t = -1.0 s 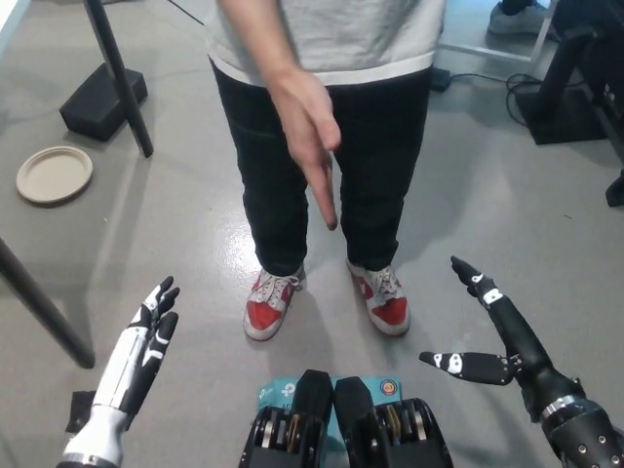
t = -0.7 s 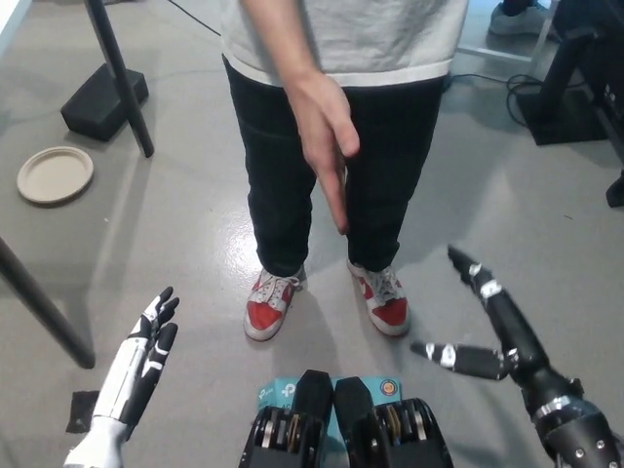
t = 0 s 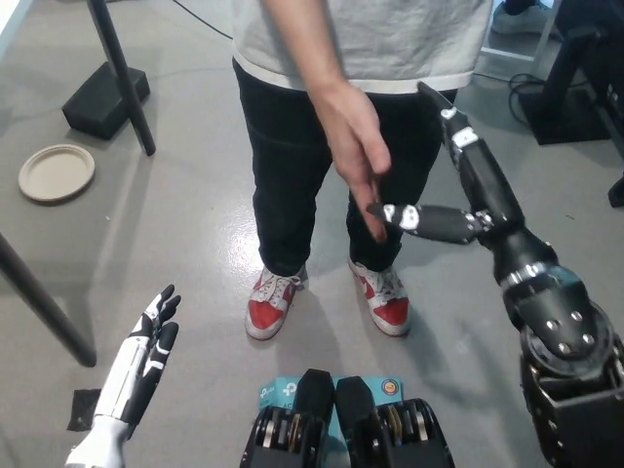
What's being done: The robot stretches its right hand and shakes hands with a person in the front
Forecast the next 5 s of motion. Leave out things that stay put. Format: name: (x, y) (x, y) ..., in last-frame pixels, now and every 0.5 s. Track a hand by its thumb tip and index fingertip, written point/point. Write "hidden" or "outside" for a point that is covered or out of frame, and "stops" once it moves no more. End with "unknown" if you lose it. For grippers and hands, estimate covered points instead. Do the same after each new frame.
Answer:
left robot hand: (174, 325)/(172, 287) (175, 322)/(173, 283) (175, 320)/(173, 281) (175, 318)/(173, 279) (176, 315)/(173, 275) (176, 313)/(174, 274) (177, 314)/(175, 275) (178, 305)/(176, 266) (178, 306)/(176, 267) (180, 308)/(177, 270) (180, 302)/(178, 263)
right robot hand: (369, 209)/(420, 84) (334, 194)/(383, 85) (309, 188)/(364, 99) (329, 128)/(357, 64) (354, 85)/(376, 40) (379, 80)/(412, 41) (348, 136)/(369, 96) (331, 138)/(347, 95) (334, 97)/(361, 53) (350, 99)/(380, 49) (343, 145)/(356, 85)
human hand: (383, 168)/(381, 239) (405, 150)/(407, 221) (423, 135)/(409, 197) (423, 116)/(413, 176) (451, 100)/(434, 161) (509, 108)/(474, 171) (440, 138)/(423, 197) (409, 127)/(401, 184) (440, 90)/(429, 157) (468, 89)/(454, 163) (427, 105)/(424, 172)

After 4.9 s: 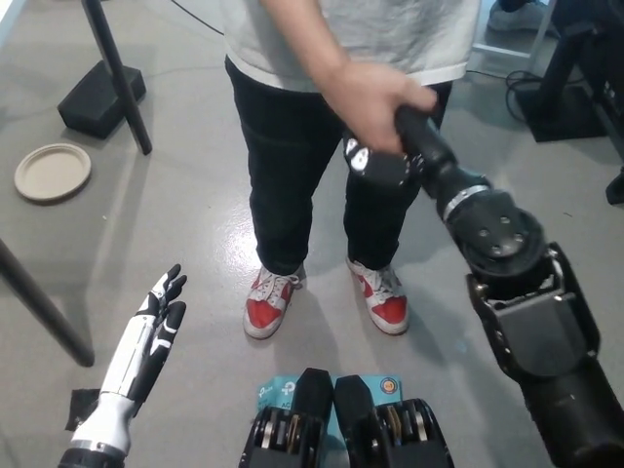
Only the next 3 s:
left robot hand: (180, 304)/(178, 265) (180, 293)/(177, 254) (181, 292)/(178, 253) (180, 295)/(178, 256) (177, 331)/(175, 293) (177, 338)/(175, 300) (177, 338)/(175, 300)
right robot hand: (350, 135)/(361, 80) (316, 189)/(335, 103) (349, 229)/(355, 116) (427, 322)/(457, 219) (430, 358)/(474, 267) (425, 370)/(468, 278) (422, 373)/(464, 280)
human hand: (432, 101)/(429, 170) (406, 121)/(405, 183) (310, 51)/(347, 175) (213, 95)/(229, 179) (207, 94)/(209, 125) outside outside

